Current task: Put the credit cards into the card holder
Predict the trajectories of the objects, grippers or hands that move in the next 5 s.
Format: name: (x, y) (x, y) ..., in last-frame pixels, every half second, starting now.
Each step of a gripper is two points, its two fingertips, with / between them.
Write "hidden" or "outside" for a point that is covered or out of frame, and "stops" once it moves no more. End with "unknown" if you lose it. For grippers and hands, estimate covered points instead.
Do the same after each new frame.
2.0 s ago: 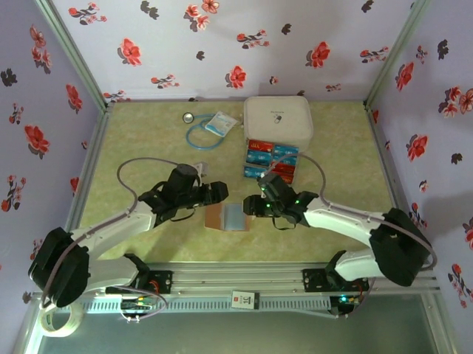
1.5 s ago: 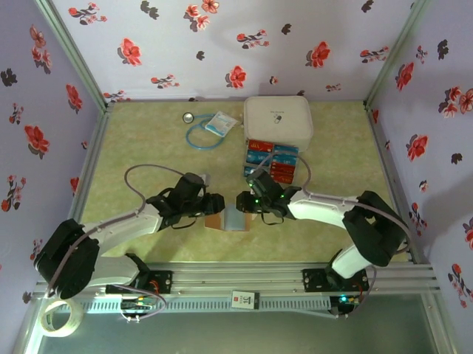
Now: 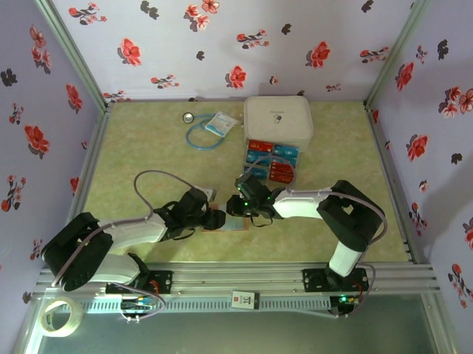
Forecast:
robot's left gripper: (213, 215)/(224, 217) (215, 215)/(226, 218) (216, 214)/(226, 218) (216, 213)/(227, 218) (216, 213)/(227, 218) (208, 206)/(227, 213) (188, 200)/(212, 203) (183, 205)/(207, 206) (181, 201)/(206, 200) (184, 199)/(208, 197) (186, 201)/(210, 199)
robot's right gripper: (229, 209)/(233, 209) (228, 207)/(232, 208) (229, 200)/(239, 202) (230, 206)/(240, 207) (228, 206)/(238, 208) (225, 205)/(234, 207) (209, 195)/(219, 197) (205, 198)/(215, 200) (220, 189)/(231, 189) (252, 170)/(263, 167) (252, 178)/(260, 174)

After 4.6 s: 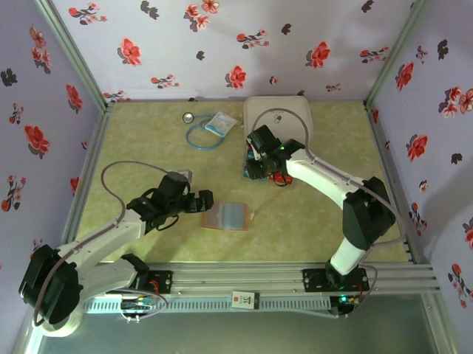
robot's right gripper: (253, 171)/(263, 168) (251, 176)/(259, 172) (258, 163)/(266, 160) (258, 161)/(266, 158) (254, 164)/(262, 159) (259, 172)/(266, 167) (260, 169)/(266, 164) (259, 169)/(265, 164) stops

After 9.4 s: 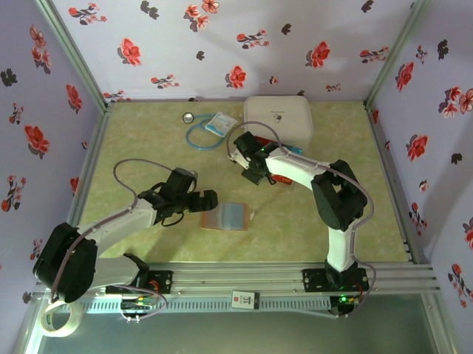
blue credit card: hidden hidden (247, 164) (251, 188) (253, 200) (253, 199) (253, 194) (250, 195) (245, 202) (252, 204) (260, 205)
robot's left gripper: (190, 202)/(213, 199) (190, 202)/(213, 199) (188, 202)/(212, 199) (184, 209)/(208, 207) (197, 215)/(221, 213) (207, 218)/(231, 216) (194, 209)/(219, 208) (187, 208)/(213, 212) (189, 210)/(214, 214) (194, 210)/(219, 212) (194, 210)/(219, 211)
robot's right gripper: (256, 170)/(256, 170) (250, 174)/(250, 174) (249, 165)/(249, 165) (255, 192)/(255, 192) (255, 202)/(255, 202) (265, 206)/(265, 206) (268, 199)/(268, 199) (252, 198)/(252, 198) (250, 205)/(250, 205) (263, 212)/(263, 212) (268, 207)/(268, 207)

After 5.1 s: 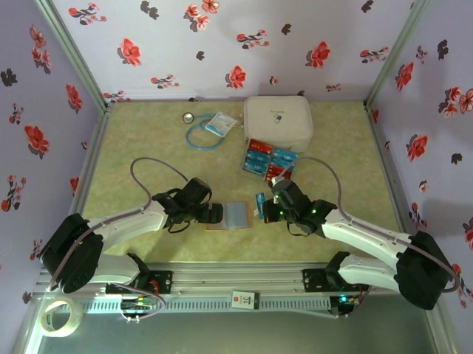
blue credit card: (262, 206) (243, 201) (234, 201) (234, 203) (234, 205) (233, 205) (232, 207) (230, 208) (229, 210) (229, 212) (229, 214)
robot's left gripper: (193, 211)/(218, 212) (186, 214)/(212, 216) (183, 217)/(208, 220) (184, 213)/(210, 215) (186, 215)/(211, 217) (183, 219)/(209, 222) stops
robot's right gripper: (265, 207)/(265, 207) (245, 201)/(245, 201) (239, 203)/(239, 203) (238, 205)/(238, 205) (238, 206)/(238, 206) (237, 206)/(237, 206) (236, 208)/(236, 208) (235, 210)/(235, 210) (233, 211)/(233, 211) stops

